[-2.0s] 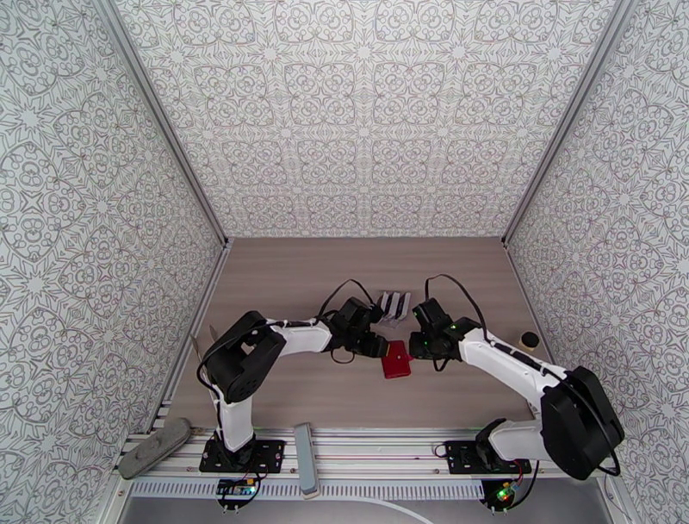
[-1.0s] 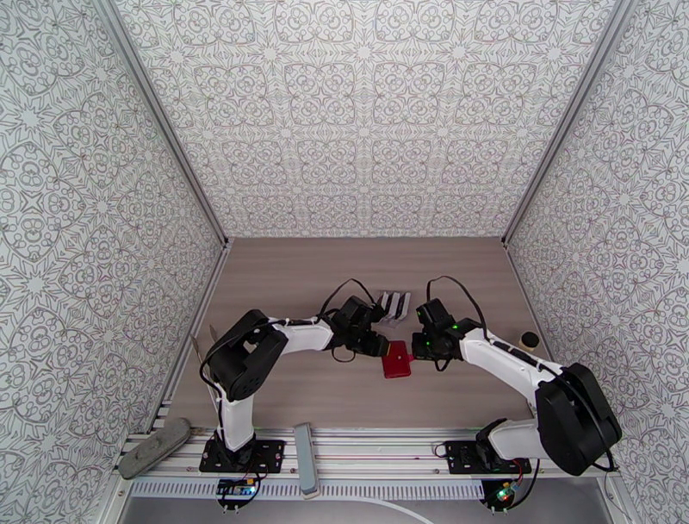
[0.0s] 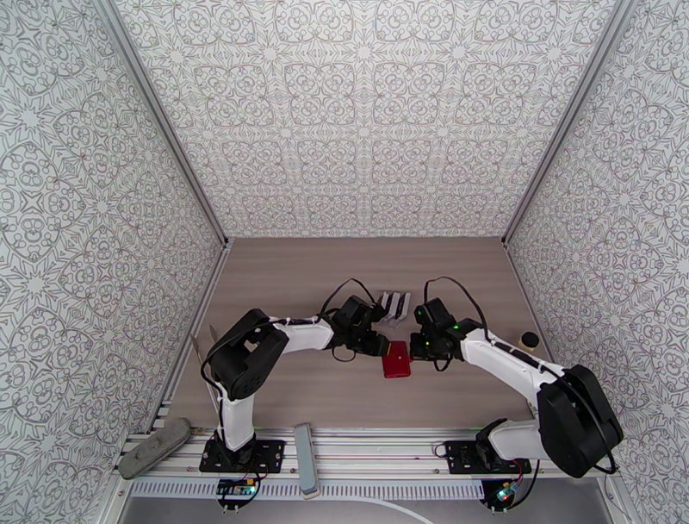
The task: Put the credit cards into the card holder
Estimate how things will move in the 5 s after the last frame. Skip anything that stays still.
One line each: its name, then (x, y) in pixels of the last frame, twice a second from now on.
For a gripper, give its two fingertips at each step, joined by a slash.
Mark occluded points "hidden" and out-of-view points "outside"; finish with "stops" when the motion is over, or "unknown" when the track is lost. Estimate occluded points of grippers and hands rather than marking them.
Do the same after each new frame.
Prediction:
right gripper: (412, 358)/(412, 354) (410, 359)/(410, 355) (403, 361)/(403, 356) stops

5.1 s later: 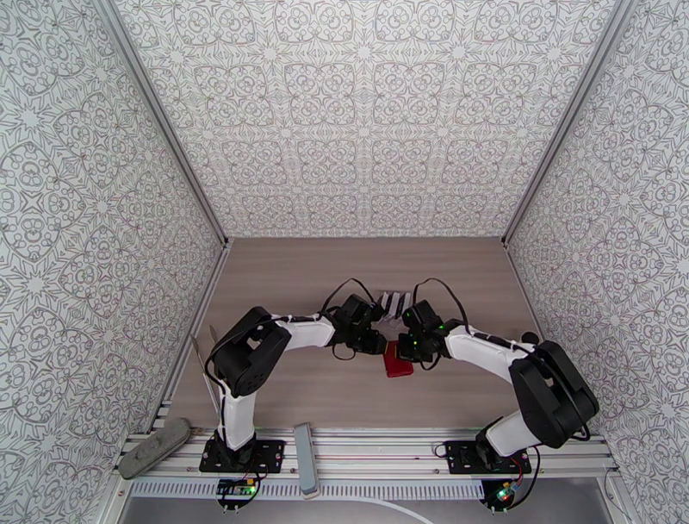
left gripper: (388, 344)/(385, 353) (388, 343)/(386, 352) (388, 342)/(386, 351) (376, 337)/(375, 349) (356, 332)/(355, 344) (345, 329)/(344, 342) (342, 327)/(342, 341) (340, 321)/(343, 334) (331, 311)/(340, 320) (291, 292)/(316, 295) (252, 284)/(291, 284)
right gripper: (399, 358)/(399, 353) (394, 353)/(395, 347) (397, 352)/(398, 345) (402, 354)/(402, 349) (399, 362)/(399, 356) (395, 363)/(395, 358) (392, 362)/(392, 355) (393, 352)/(394, 343) (400, 335)/(407, 328) (422, 310)/(446, 306) (439, 290)/(475, 289)

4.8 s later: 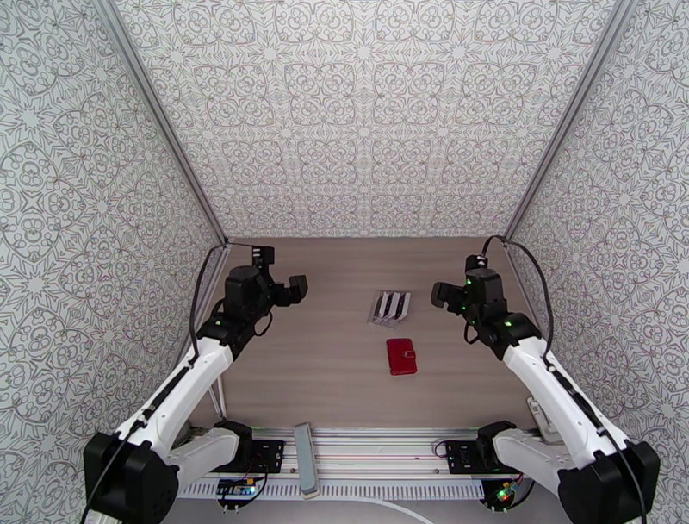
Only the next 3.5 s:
left gripper: (267, 281)/(301, 281) (236, 288)/(279, 287) (231, 298)/(275, 297) stops
right gripper: (436, 295)/(468, 293) (442, 283)/(483, 283) (444, 289)/(487, 291) (448, 292)/(491, 294) (448, 293)/(491, 296) stops

